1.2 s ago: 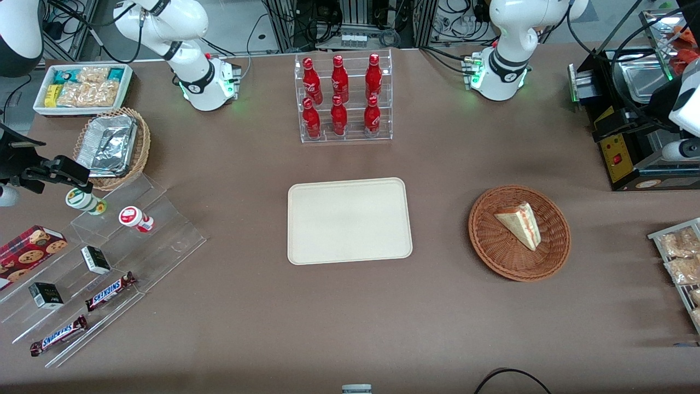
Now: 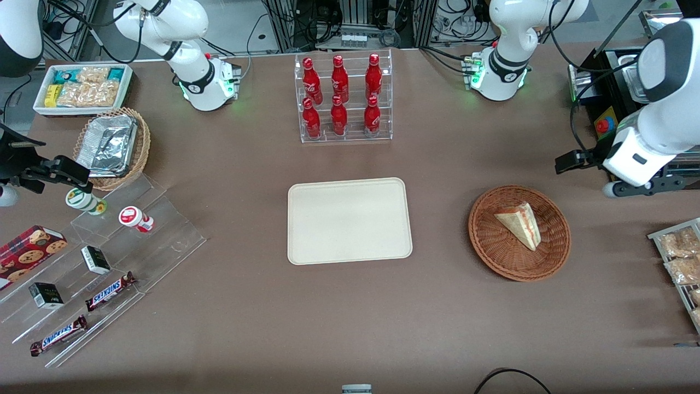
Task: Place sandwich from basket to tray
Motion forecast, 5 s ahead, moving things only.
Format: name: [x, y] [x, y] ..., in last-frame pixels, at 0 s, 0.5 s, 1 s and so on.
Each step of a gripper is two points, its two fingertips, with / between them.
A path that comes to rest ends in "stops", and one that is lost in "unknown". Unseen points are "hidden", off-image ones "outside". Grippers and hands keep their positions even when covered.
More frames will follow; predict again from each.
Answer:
triangular sandwich: [521, 224] [521, 224] [521, 224] [521, 224] [521, 224] [521, 224] [521, 224] [524, 222] [517, 221] [482, 220] [436, 220]
gripper: [559, 170]/[596, 165] [544, 187]/[579, 183] [530, 202]/[562, 196] [523, 216]/[548, 200] [518, 220]/[541, 203] [511, 223]/[533, 206] [510, 225]/[528, 211] [516, 218]/[520, 215] [521, 210]/[525, 208] [478, 206]/[482, 205] [427, 203]/[431, 202]

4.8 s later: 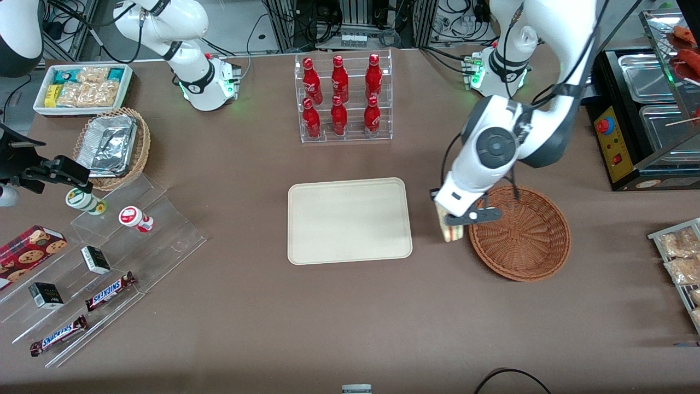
triangular sandwich: [451, 220] [411, 221] [372, 222] [368, 223] stops
gripper: [447, 202]/[451, 201] [398, 207]/[402, 207] [369, 208]/[374, 208] [362, 210]/[366, 210] [361, 212]/[365, 212] [353, 214]/[375, 211] [346, 215]/[376, 211] [349, 202]/[382, 197] [384, 198]/[420, 196] [438, 195]/[477, 192] [495, 187]/[535, 186]

